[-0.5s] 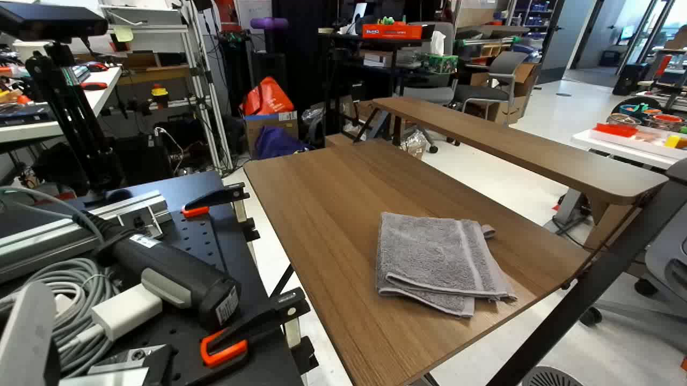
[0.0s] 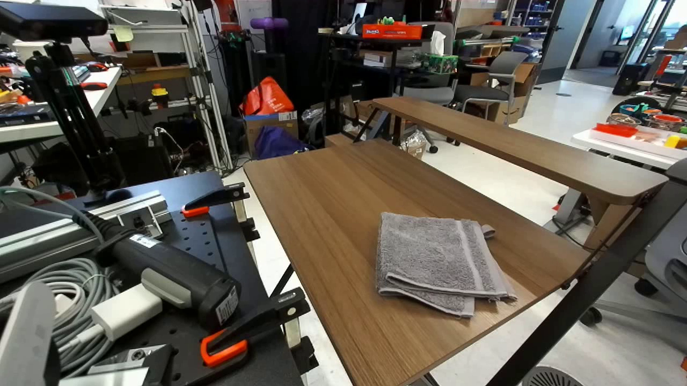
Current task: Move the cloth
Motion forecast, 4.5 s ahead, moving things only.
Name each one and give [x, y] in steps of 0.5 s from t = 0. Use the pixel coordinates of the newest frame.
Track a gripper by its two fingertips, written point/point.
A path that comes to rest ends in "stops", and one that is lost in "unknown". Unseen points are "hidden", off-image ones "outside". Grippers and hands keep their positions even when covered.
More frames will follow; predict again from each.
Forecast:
folded gray cloth: [439, 261] [439, 261] [439, 261] [439, 261] [439, 261] [439, 261] [434, 255] [415, 234] [395, 210] [374, 186]
gripper: [207, 5]/outside [231, 21]/[224, 13] [287, 105]/[293, 83] [366, 206]/[373, 161] [435, 244]/[433, 197] [437, 260]/[435, 220] [415, 258]/[415, 225] [389, 231]/[389, 206] [365, 203]/[362, 183] [355, 189]/[350, 172]

